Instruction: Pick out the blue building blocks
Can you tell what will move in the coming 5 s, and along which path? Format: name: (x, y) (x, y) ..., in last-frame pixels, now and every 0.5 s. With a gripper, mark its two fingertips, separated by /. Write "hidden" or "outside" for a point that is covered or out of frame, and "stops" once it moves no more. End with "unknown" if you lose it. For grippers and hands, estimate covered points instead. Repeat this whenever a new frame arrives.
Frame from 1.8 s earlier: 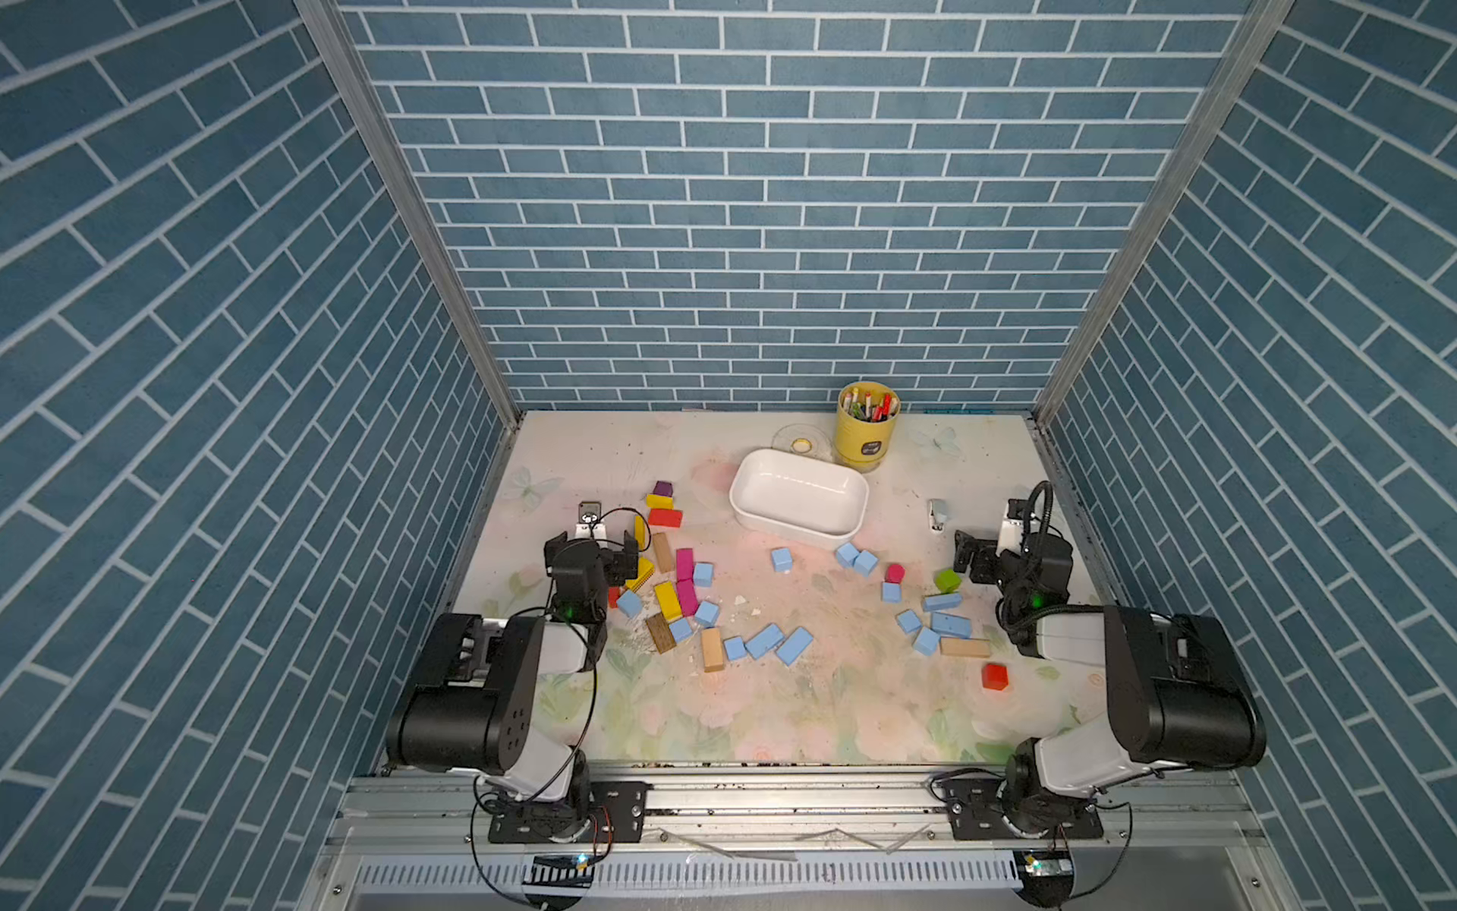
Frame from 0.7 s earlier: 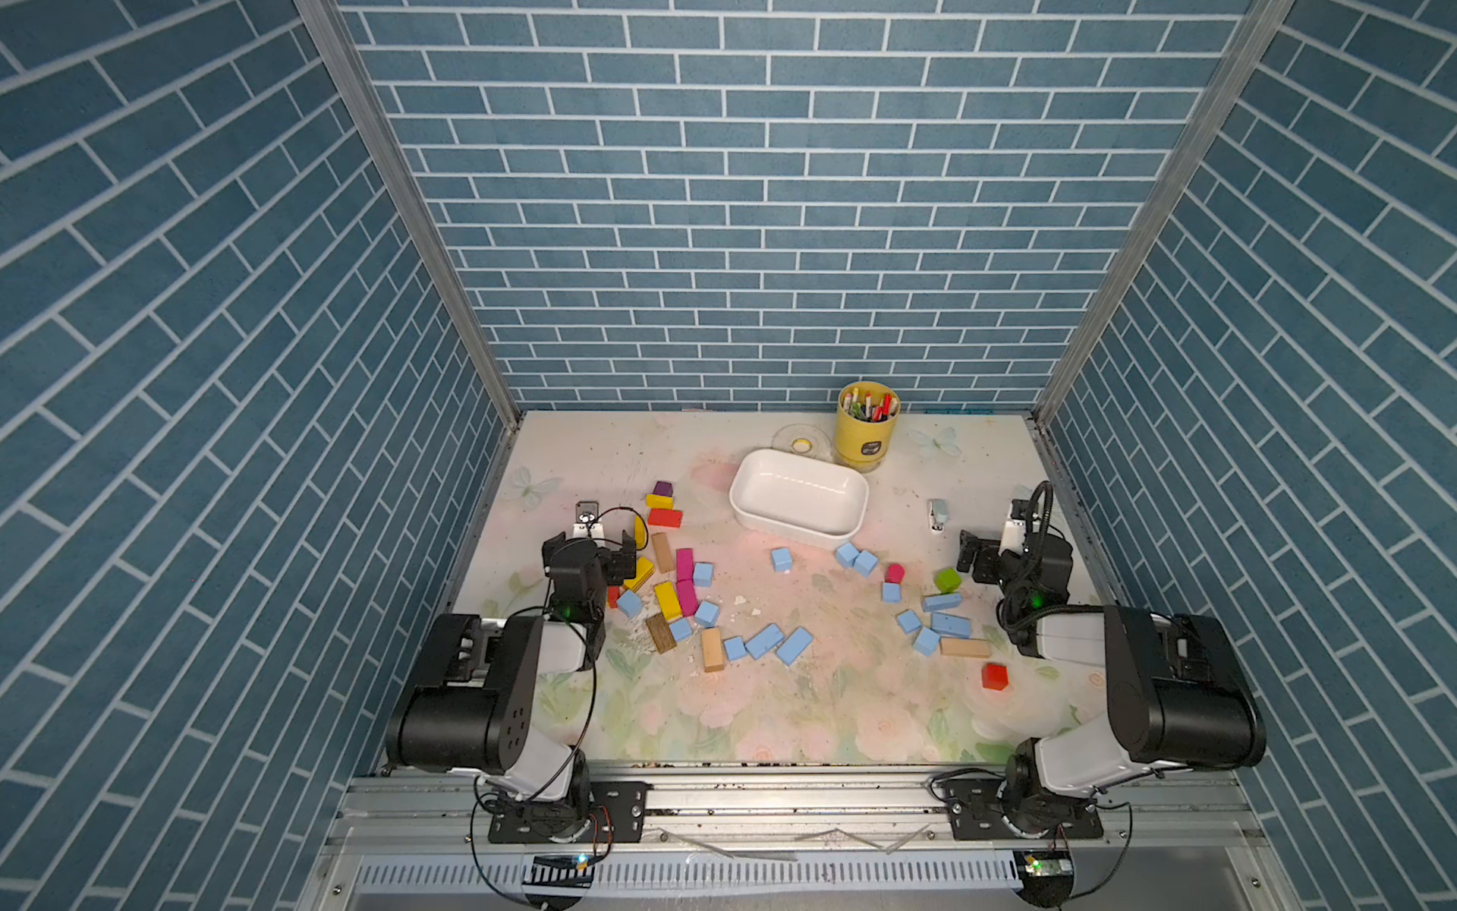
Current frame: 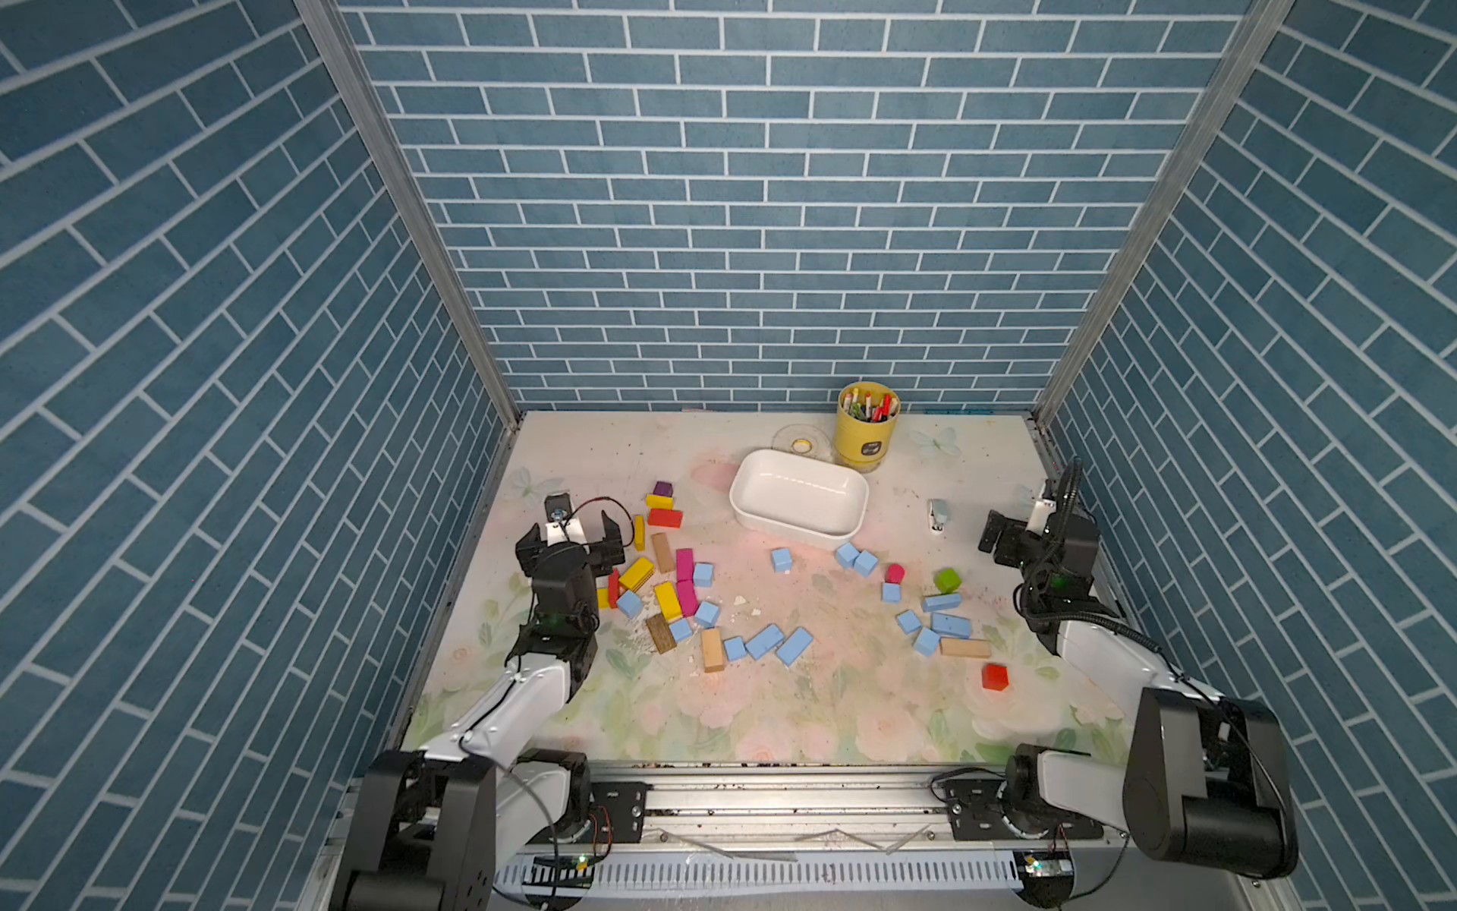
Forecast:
robot's left gripper: (539, 525)/(602, 514) (539, 509)/(605, 493) (601, 560)/(660, 568) (613, 576)/(668, 586) (607, 585)/(663, 597) stops
robot's right gripper: (992, 514)/(1050, 527) (998, 503)/(1055, 522) (948, 528)/(992, 540) (859, 567)/(908, 561) (789, 568)/(834, 554) (767, 563)/(803, 552) (766, 558)/(795, 550) (773, 560)/(788, 556) (769, 552)/(785, 549) (775, 513)/(791, 512) (791, 465)/(806, 470)

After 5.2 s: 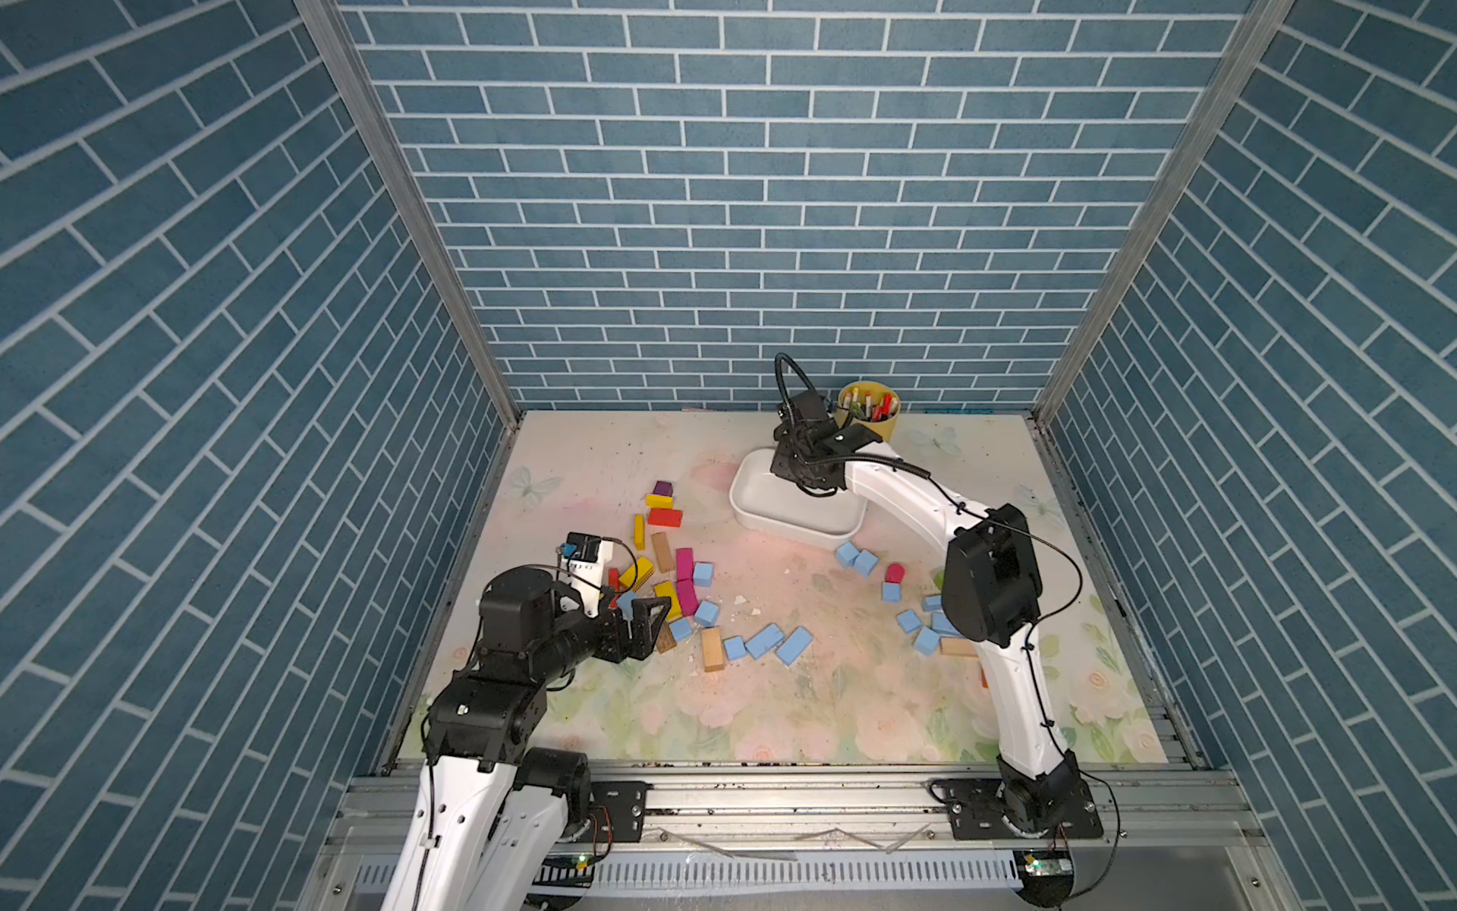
robot's left gripper: (616, 591)/(670, 602) (616, 591)/(671, 602) (617, 591)/(671, 603) (618, 591)/(672, 603) (619, 592)/(673, 604) (620, 592)/(673, 604) (620, 592)/(673, 604) (619, 592)/(673, 604) (611, 592)/(666, 599) (575, 607)/(633, 588) (589, 616)/(647, 584)
robot's right gripper: (783, 463)/(797, 468) (767, 467)/(780, 472) (758, 469)/(779, 479) (755, 468)/(781, 481) (768, 471)/(799, 486) (773, 477)/(809, 493) (784, 445)/(826, 462) (822, 462)/(876, 475) (857, 510)/(914, 514) (862, 556)/(914, 548) (848, 577)/(893, 559)

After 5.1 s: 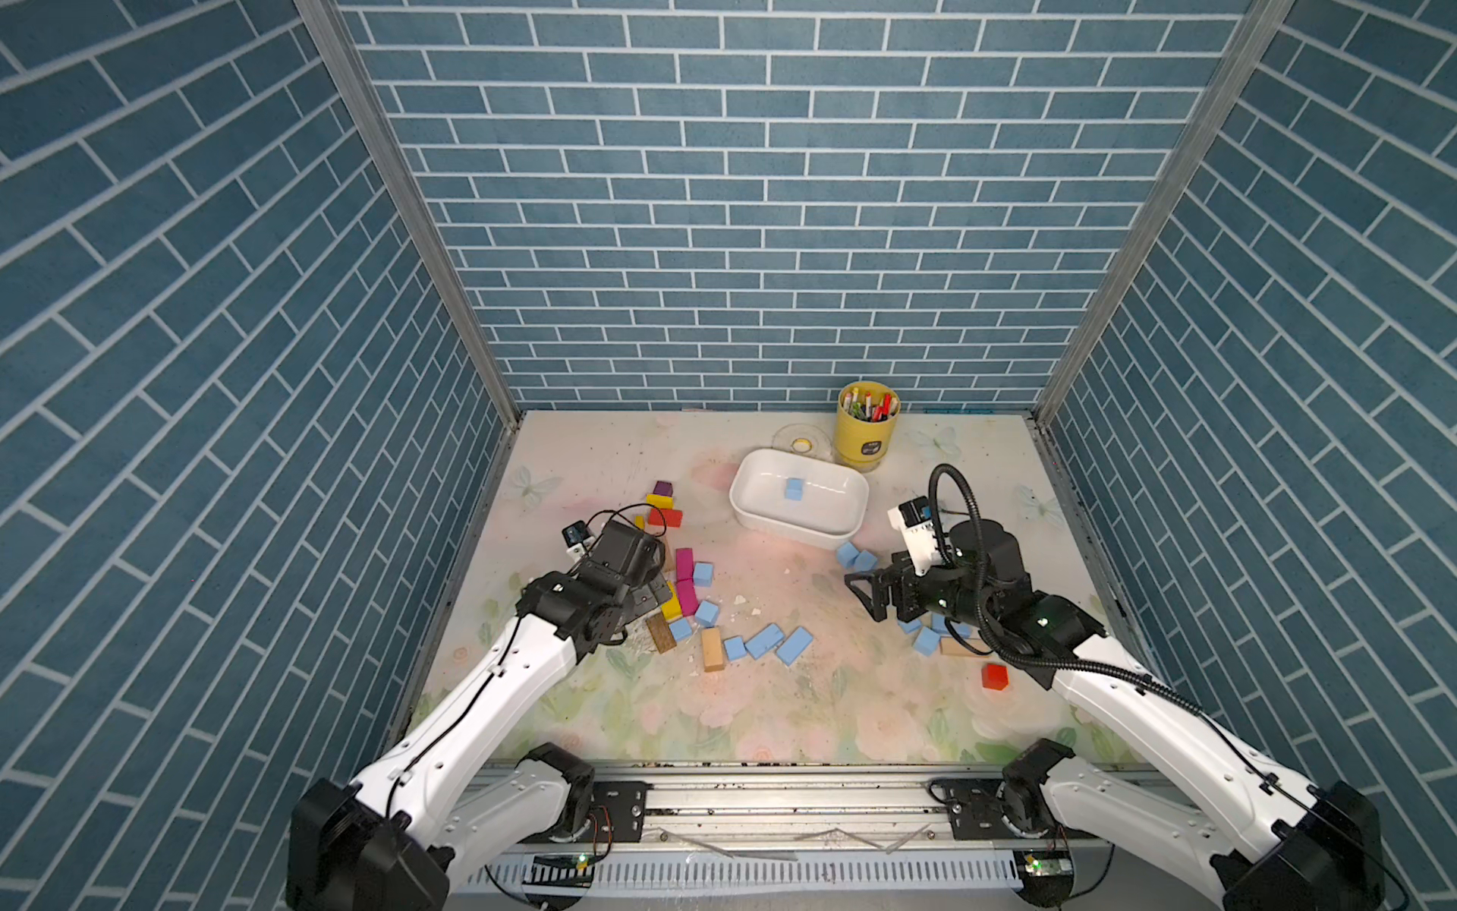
robot's left gripper: (593, 614)/(650, 582) (606, 621)/(655, 594) (613, 617)/(647, 598) (619, 606)/(644, 592) (617, 602)/(637, 591) (619, 601)/(635, 591) (623, 556)/(639, 546) (700, 475)/(718, 470) (769, 457)/(785, 455) (774, 469)/(790, 469) (763, 468)/(795, 470)
robot's right gripper: (847, 579)/(891, 559) (845, 578)/(888, 558) (844, 579)/(888, 558) (845, 579)/(888, 558) (844, 578)/(887, 558) (844, 579)/(887, 558) (851, 575)/(897, 556) (867, 565)/(919, 553) stops

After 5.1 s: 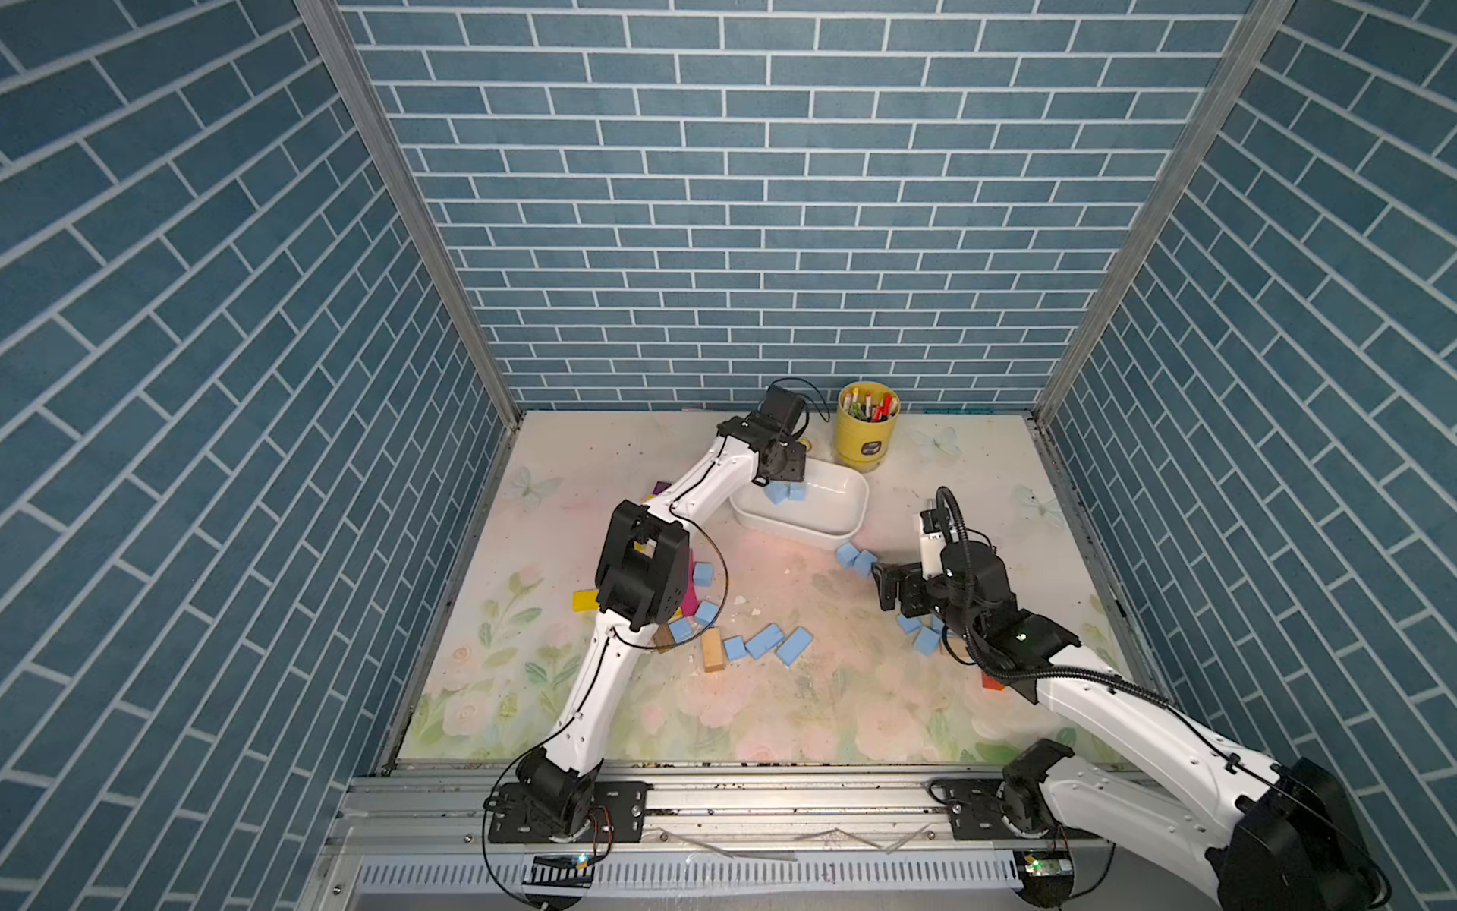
small light blue cube: (797, 490) (797, 490) (797, 490) (797, 490) (794, 486) (769, 495) (760, 507) stops
small light blue cube: (776, 490) (776, 490) (776, 490) (776, 490) (774, 488) (748, 500) (740, 513) stops
white rectangular tray: (799, 494) (799, 494) (799, 494) (798, 494) (795, 493) (773, 504) (764, 514) stops
robot's left gripper: (762, 462)/(796, 464) (747, 438)/(781, 438) (727, 467)/(754, 468) (729, 471)/(742, 472) (733, 474)/(736, 474) (703, 488)/(706, 488) (694, 506)/(706, 506) (666, 479)/(704, 478) (615, 540)/(678, 550) (621, 581)/(679, 603) (621, 592)/(678, 613)
robot's right gripper: (874, 566)/(928, 557) (874, 567)/(928, 557) (873, 568)/(927, 558) (872, 570)/(926, 560) (872, 570)/(926, 560) (872, 571)/(926, 561) (876, 566)/(931, 559) (884, 562)/(939, 560) (906, 564)/(963, 567) (925, 590)/(984, 599) (917, 595)/(972, 602)

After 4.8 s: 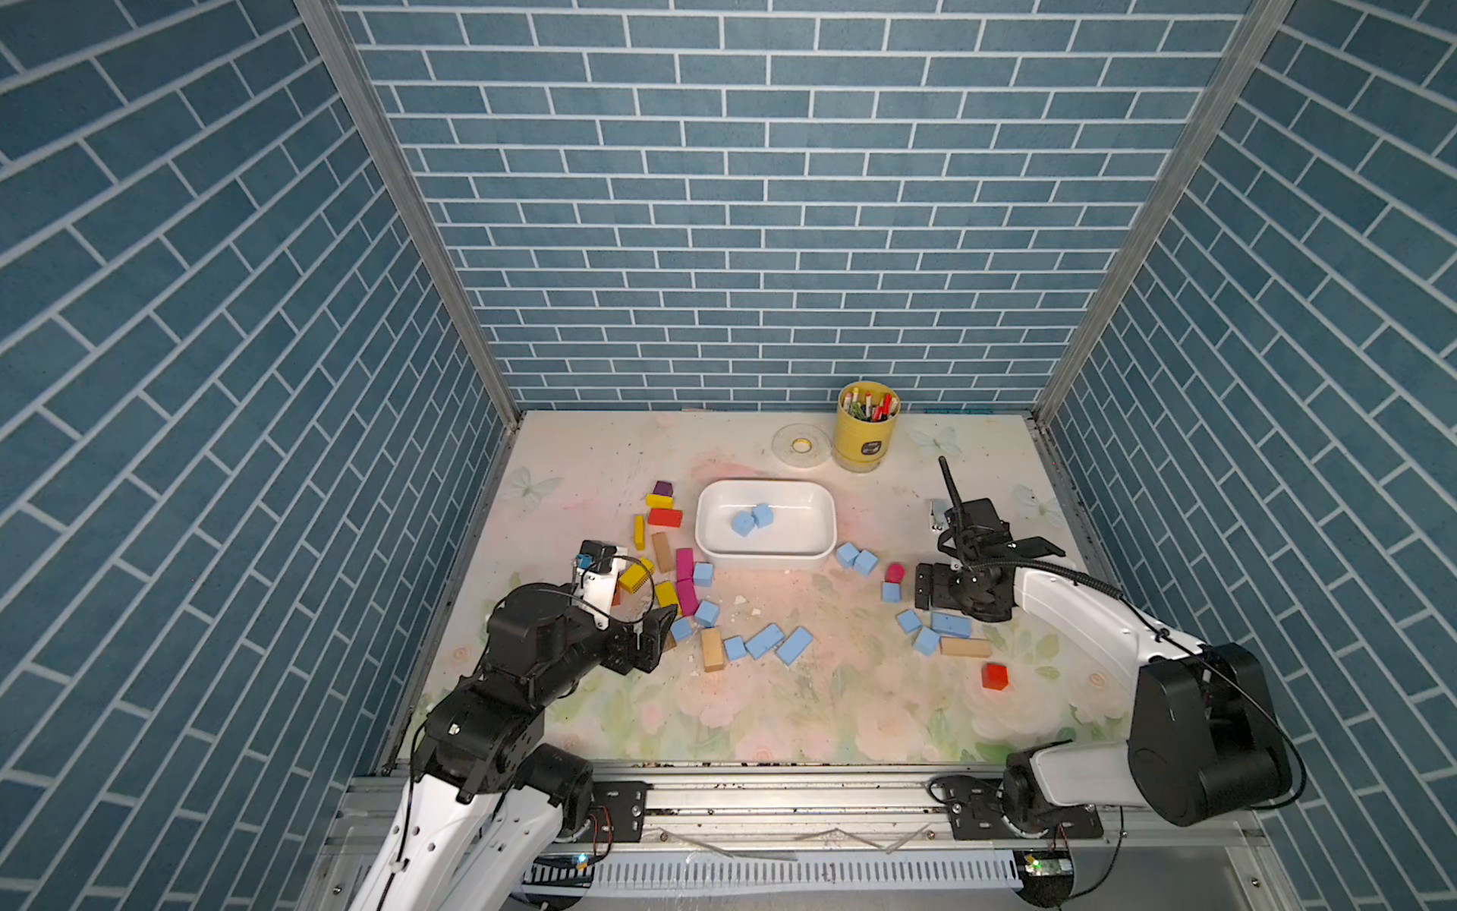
long light blue block: hidden (943, 601) (943, 601) (943, 601) (943, 601) hidden hidden hidden (797, 508) stops
robot's right gripper: (919, 597)/(975, 605) (916, 599)/(969, 603) (920, 604)/(967, 606) (921, 602)/(961, 601) (920, 603)/(955, 601) (892, 565)/(926, 562) (814, 508)/(846, 502) (785, 503)/(815, 497) (777, 507)/(810, 502) (772, 505)/(813, 500) (800, 480)/(851, 475)

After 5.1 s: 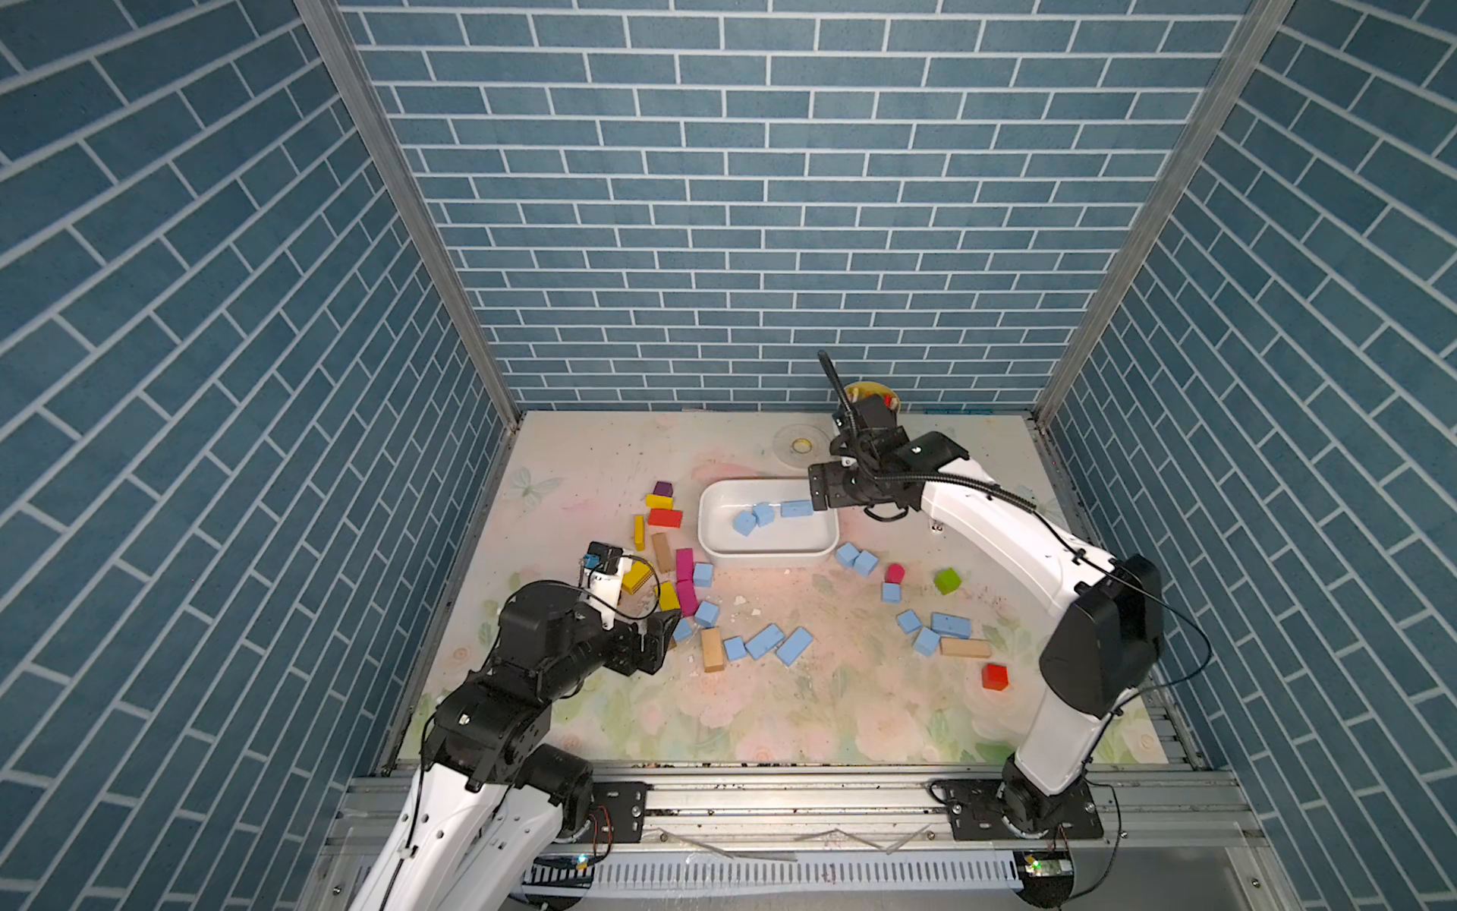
robot's right gripper: (812, 492)/(864, 486) (871, 557)/(928, 550) (900, 591)/(958, 592) (927, 618)/(981, 631) (926, 625)/(968, 643) (913, 631)/(947, 646) (911, 635)/(937, 647) (915, 638)/(933, 646) (913, 610)/(930, 619) (879, 553)/(897, 559) (828, 522)/(844, 525)

